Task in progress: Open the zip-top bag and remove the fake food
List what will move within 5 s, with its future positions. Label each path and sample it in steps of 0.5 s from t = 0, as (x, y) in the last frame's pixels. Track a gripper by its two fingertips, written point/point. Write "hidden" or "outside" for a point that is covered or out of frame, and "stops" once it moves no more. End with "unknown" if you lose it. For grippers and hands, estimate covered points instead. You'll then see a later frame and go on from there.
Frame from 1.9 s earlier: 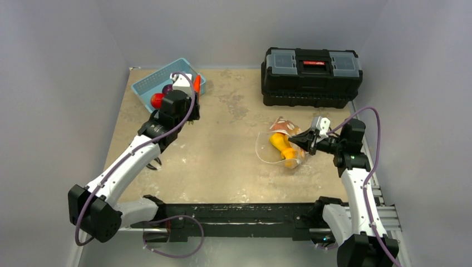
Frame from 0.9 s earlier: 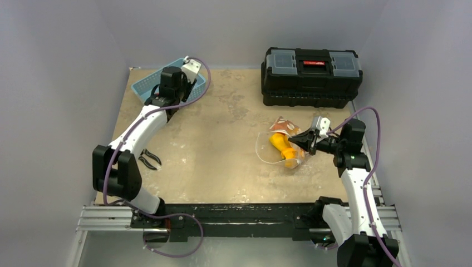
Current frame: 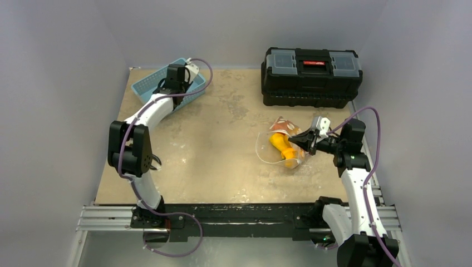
robot's left gripper: (169, 87)/(176, 91) (164, 87)/(174, 93) (161, 84)/(179, 93) (180, 84)/(199, 86) (214, 131)/(225, 131) (235, 149)/(245, 157) (254, 153)/(266, 169) (267, 149)/(280, 165) (272, 148)/(283, 158) (268, 151)/(276, 156) (272, 155)/(281, 161)
robot's right gripper: (289, 139)/(289, 139) (289, 139)/(289, 139) (289, 139)/(289, 139) (289, 139)/(289, 139) (289, 139)/(289, 139) (289, 139)/(289, 139) (288, 140)/(288, 140) (284, 143)/(284, 143) (280, 146)/(280, 146) stops

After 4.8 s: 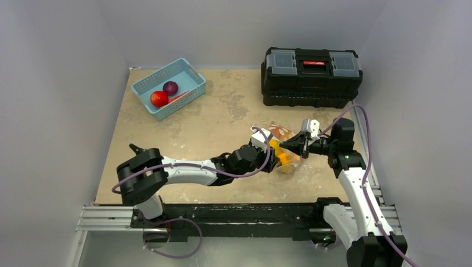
yellow toy bell pepper: (285, 159) (285, 159) (288, 160) (290, 160) (290, 161) (290, 162) (289, 162) (287, 162) (283, 161) (278, 160) (272, 160)
robot's left gripper: (271, 153)/(279, 159) (274, 156)/(285, 163) (274, 154)/(285, 163) (277, 158)/(285, 169) (277, 158)/(285, 171) (279, 160)/(287, 175) (279, 157)/(289, 174) (277, 154)/(289, 172) (278, 152)/(289, 170) (277, 156)/(283, 168) (266, 160)/(274, 171)
robot's right gripper: (280, 145)/(280, 145) (280, 145)/(281, 143) (286, 147)/(291, 130) (301, 129)/(306, 123) (298, 139)/(299, 138) (298, 151)/(299, 149) (297, 157)/(298, 154) (295, 158)/(296, 156) stops

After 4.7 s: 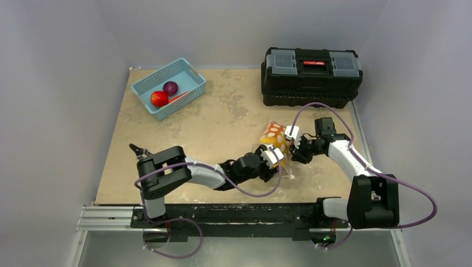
clear zip-top bag with red polka-dot print: (277, 149) (274, 150) (272, 150) (270, 151) (269, 151) stops
yellow toy bell pepper: (276, 160) (270, 159) (265, 159) (263, 160) (262, 163) (254, 168) (239, 163) (214, 143) (199, 115) (185, 87) (181, 87)
robot's left gripper: (271, 157)/(278, 169) (264, 160)/(273, 171) (260, 158)/(270, 167) (260, 158)/(269, 166) (257, 162)/(267, 168) (247, 167)/(258, 174) (237, 164)/(246, 174) (208, 142)/(220, 148) (192, 116)/(205, 118) (178, 93)/(192, 92) (172, 85)/(185, 84)

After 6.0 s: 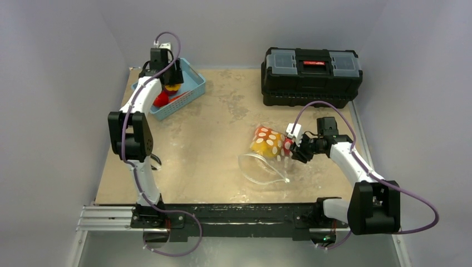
yellow toy bell pepper: (173, 86) (178, 88) (183, 87) stops
robot's left gripper: (168, 80)/(181, 79) (163, 84)/(183, 83) (167, 80)/(187, 78) (184, 100)/(200, 95) (202, 130)/(216, 131) (219, 157)/(230, 161) (242, 169)/(253, 177) (255, 167)/(268, 179) (256, 155)/(268, 169) (262, 153)/(272, 163) (261, 148)/(270, 158)
robot's right gripper: (292, 157)/(294, 151) (292, 157)/(294, 151) (292, 157)/(294, 151) (291, 157)/(293, 150) (289, 158)/(292, 148) (288, 159)/(291, 147) (287, 157)/(290, 145) (284, 147)/(288, 137) (285, 130)/(288, 126) (282, 125)/(283, 123) (279, 128)/(280, 128)

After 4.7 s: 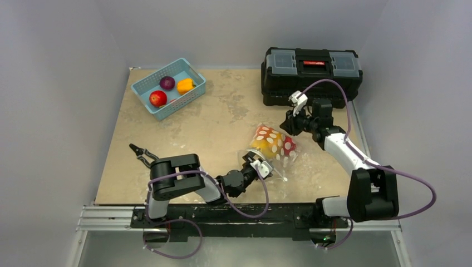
clear zip-top bag with red polka-dot print: (269, 152) (268, 152) (266, 153) (265, 155) (265, 156) (265, 157) (263, 159) (261, 162) stops
orange oval toy fruit: (260, 146) (260, 146) (260, 148) (260, 151) (261, 152) (263, 155) (259, 159) (256, 162) (253, 167) (251, 172) (246, 176)
yellow toy lemon: (272, 144) (272, 145) (271, 149) (270, 151) (270, 153) (270, 153) (265, 156) (260, 159) stops
robot's left gripper: (262, 150)/(271, 160) (259, 146)/(269, 156) (262, 149)/(271, 160) (265, 150)/(275, 162) (266, 150)/(278, 164) (267, 148)/(278, 159) (261, 153)/(270, 165) (257, 162)/(266, 174) (255, 163)/(264, 175) (259, 168)/(266, 181) (249, 170)/(256, 183)
robot's right gripper: (280, 125)/(281, 125) (277, 135)/(277, 135) (273, 142)/(273, 142) (272, 146)/(272, 146) (272, 147)/(272, 147) (271, 148)/(271, 148) (271, 148)/(272, 148) (275, 147)/(277, 140) (278, 174)/(275, 156) (271, 163)/(271, 158) (272, 159)/(272, 159)

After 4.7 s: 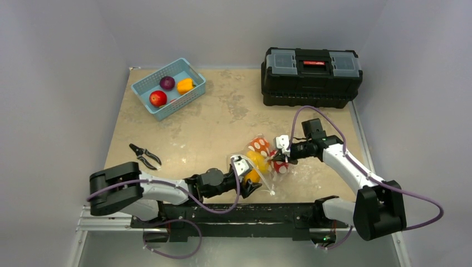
orange oval toy fruit: (251, 176) (242, 176) (224, 159) (205, 137) hidden (178, 94) (171, 88) (169, 86) (168, 87) (169, 91) (170, 92)
robot's left gripper: (254, 171)/(261, 184) (244, 171)/(252, 184) (225, 157)/(236, 166) (204, 137)/(216, 140) (187, 110)/(200, 107) (175, 94)/(187, 89) (167, 87)/(180, 83) (163, 85)/(176, 81) (163, 87)/(176, 84) (157, 89)/(176, 84) (161, 88)/(180, 82)

